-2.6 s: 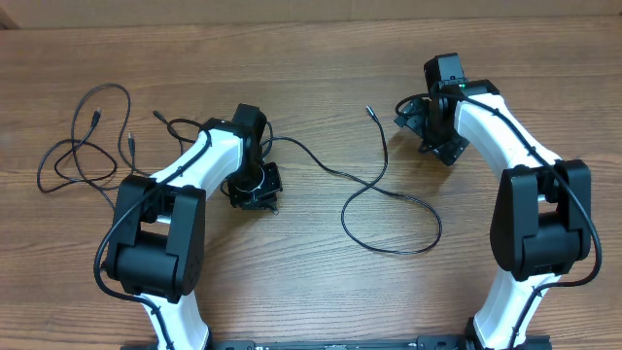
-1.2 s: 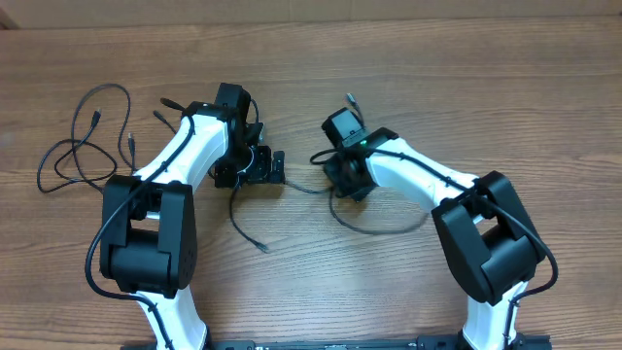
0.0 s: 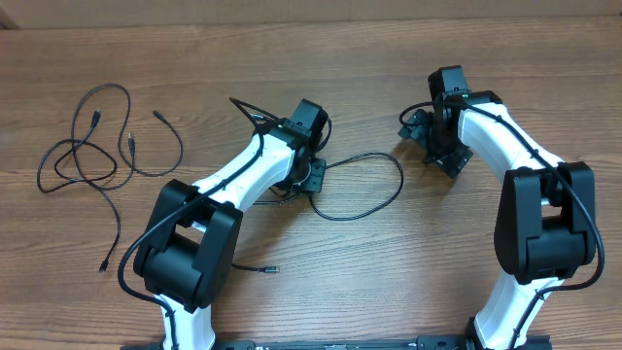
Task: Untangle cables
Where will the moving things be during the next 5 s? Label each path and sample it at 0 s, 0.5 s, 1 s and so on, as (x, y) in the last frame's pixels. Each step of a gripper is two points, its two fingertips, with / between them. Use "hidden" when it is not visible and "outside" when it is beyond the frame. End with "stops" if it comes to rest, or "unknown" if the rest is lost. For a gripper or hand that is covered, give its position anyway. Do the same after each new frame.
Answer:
black cable with silver plugs: (311, 194) (313, 194) (316, 194) (316, 194) (316, 194) (316, 195) (316, 195) (316, 167) (314, 107) (157, 103) (139, 143)
robot's left gripper: (299, 184)/(308, 186) (297, 184)/(316, 187) (297, 185)/(319, 189) (301, 189)/(338, 200) (309, 190)/(322, 193) (302, 187)/(320, 192) (296, 186)/(327, 197) (310, 191)/(312, 192) (282, 82)/(283, 82) (130, 89)/(130, 89) (100, 126)/(102, 125)

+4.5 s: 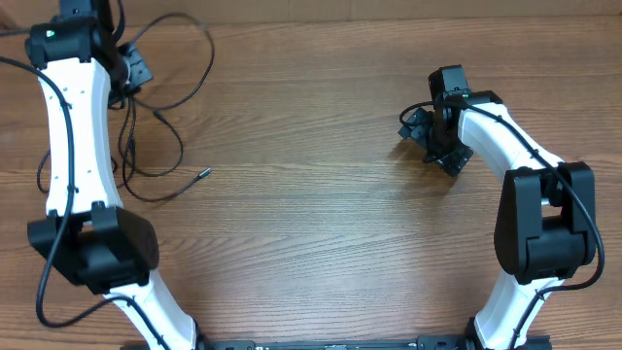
black cable with silver plugs: (157, 103) (139, 143) (143, 148) (147, 152) stops
robot's left gripper: (130, 89)/(130, 89) (100, 126)/(102, 125) (81, 141)/(120, 111) (81, 141)/(120, 111) (81, 141)/(120, 111) (81, 138)/(121, 108) (64, 90)/(120, 55) (101, 99)/(161, 80) (164, 150)/(214, 138) (184, 161)/(232, 162) (188, 207)/(234, 206)

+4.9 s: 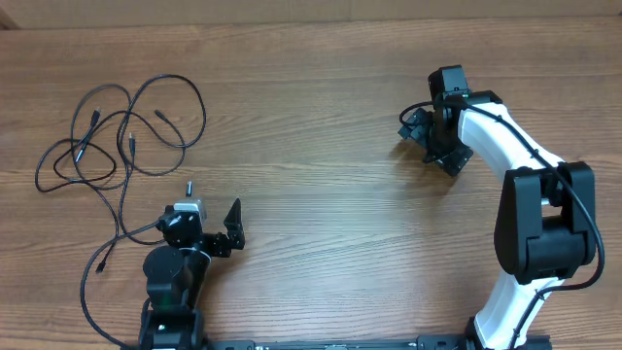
robot's left gripper: (191, 199)/(237, 201) (162, 207)/(213, 204) stops
robot's right gripper: (411, 147)/(449, 170) (411, 147)/(449, 170) (411, 147)/(449, 170) (411, 147)/(449, 170) (412, 144)/(450, 167) (437, 90)/(477, 121) (478, 89)/(522, 125) (538, 112)/(581, 153) (546, 194)/(604, 213) (511, 177)/(565, 176) (460, 197)/(515, 194)

